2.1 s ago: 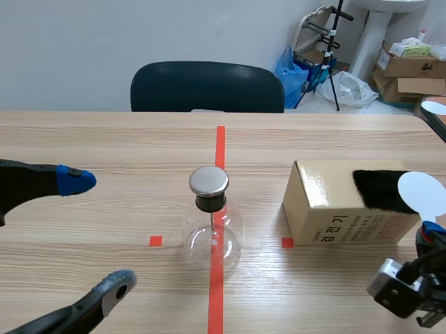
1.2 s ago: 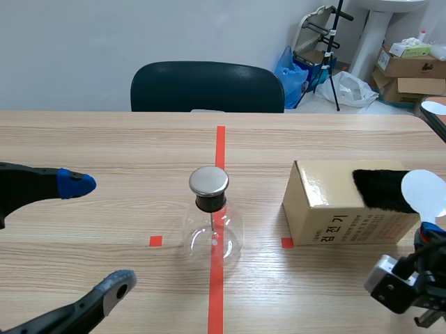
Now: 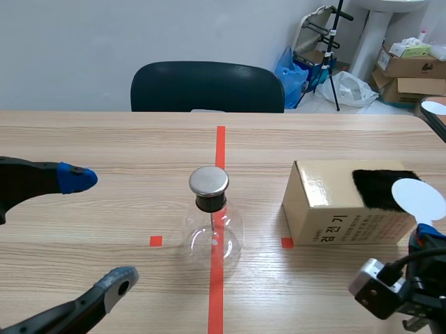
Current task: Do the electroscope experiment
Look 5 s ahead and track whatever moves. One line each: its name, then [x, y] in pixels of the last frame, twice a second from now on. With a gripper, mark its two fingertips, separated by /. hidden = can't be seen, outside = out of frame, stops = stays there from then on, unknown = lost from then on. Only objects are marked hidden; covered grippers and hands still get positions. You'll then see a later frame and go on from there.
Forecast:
white round paddle: [420, 202] [392, 197] [382, 193] [405, 195] [415, 197] [401, 194] [401, 194] [401, 194] [388, 165] [330, 149] [291, 155]
robot's left gripper: [97, 184]/[132, 265] [97, 184]/[133, 265] [97, 184]/[133, 265] [97, 183]/[133, 265] [97, 183]/[133, 265] [97, 182]/[132, 263] [97, 182]/[132, 263] [97, 182]/[132, 263] [97, 183]/[132, 264] [110, 226]/[119, 246] [151, 259]/[151, 259]
robot's right gripper: [416, 234]/[416, 233] [413, 231]/[414, 230] [393, 229]/[394, 229] [395, 227]/[396, 227] [409, 231]/[410, 230] [398, 233]/[399, 232] [411, 234]/[412, 233] [400, 232]/[400, 231] [392, 194]/[393, 193] [332, 180]/[333, 179] [290, 186]/[291, 185]

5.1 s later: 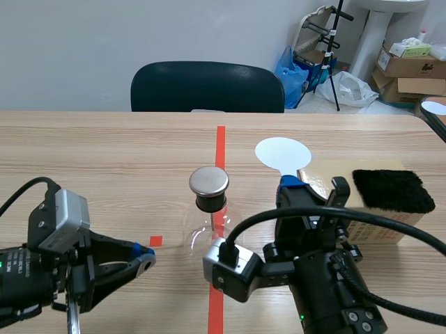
robot's left gripper: [154, 257]/[154, 257] [147, 220]/[147, 220] [162, 240]/[162, 240] [167, 240]/[167, 240] stops
robot's right gripper: [285, 188]/[285, 187] [284, 189]/[285, 188] [284, 200]/[284, 199] [283, 192]/[283, 191] stops

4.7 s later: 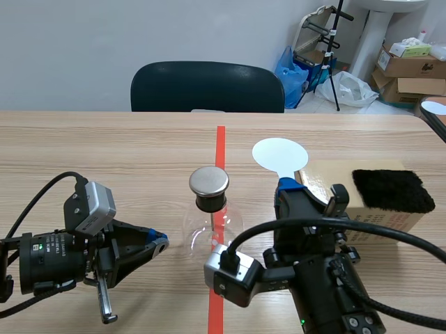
white round paddle: [281, 157] [274, 158] [260, 160] [242, 164] [224, 169] [206, 173] [243, 163] [291, 157] [307, 155] [263, 159] [218, 170]
robot's right gripper: [283, 190]/[283, 189] [283, 190]/[283, 189] [263, 193]/[263, 193] [229, 204]/[229, 203] [221, 208]/[221, 207] [221, 208]/[221, 207] [244, 198]/[244, 197] [297, 186]/[297, 186] [316, 186]/[317, 185] [266, 191]/[266, 190] [227, 205]/[228, 204]

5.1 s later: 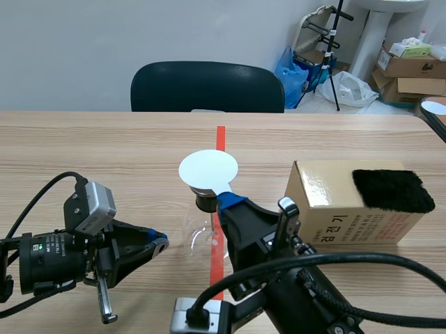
white round paddle: [210, 172] [202, 175] [241, 165] [280, 156] [312, 155] stops
robot's right gripper: [223, 207]/[223, 207] [216, 211]/[216, 210] [230, 204]/[230, 203] [289, 187]/[290, 186] [311, 186]/[311, 185] stops

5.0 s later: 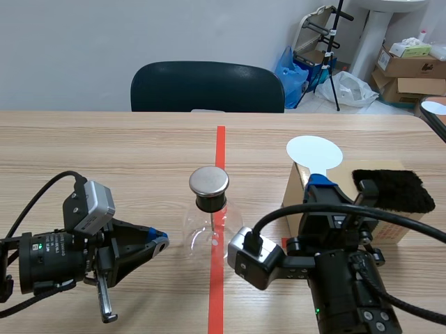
white round paddle: [315, 155] [307, 155] [298, 155] [236, 164] [210, 172] stops
robot's right gripper: [313, 186]/[313, 185] [313, 186]/[313, 185] [297, 187]/[297, 186] [244, 198]/[244, 197] [224, 207]/[224, 206] stops

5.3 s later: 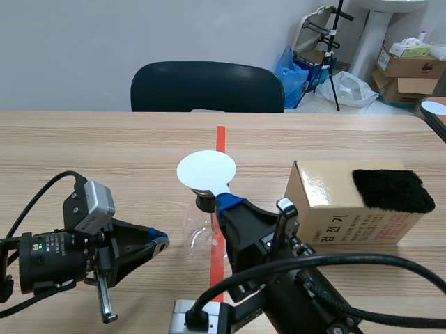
white round paddle: [208, 173] [208, 173] [258, 159] [302, 156] [293, 158] [239, 164] [221, 168] [214, 171] [212, 171] [214, 170] [257, 159]
robot's right gripper: [221, 208]/[221, 207] [221, 208]/[222, 207] [263, 192]/[263, 191] [306, 186]/[306, 185] [305, 186]/[306, 185] [248, 197]/[248, 196] [228, 205]/[228, 204] [225, 207]/[225, 206] [225, 207]/[225, 206] [228, 205]/[228, 204] [263, 192]/[264, 191]

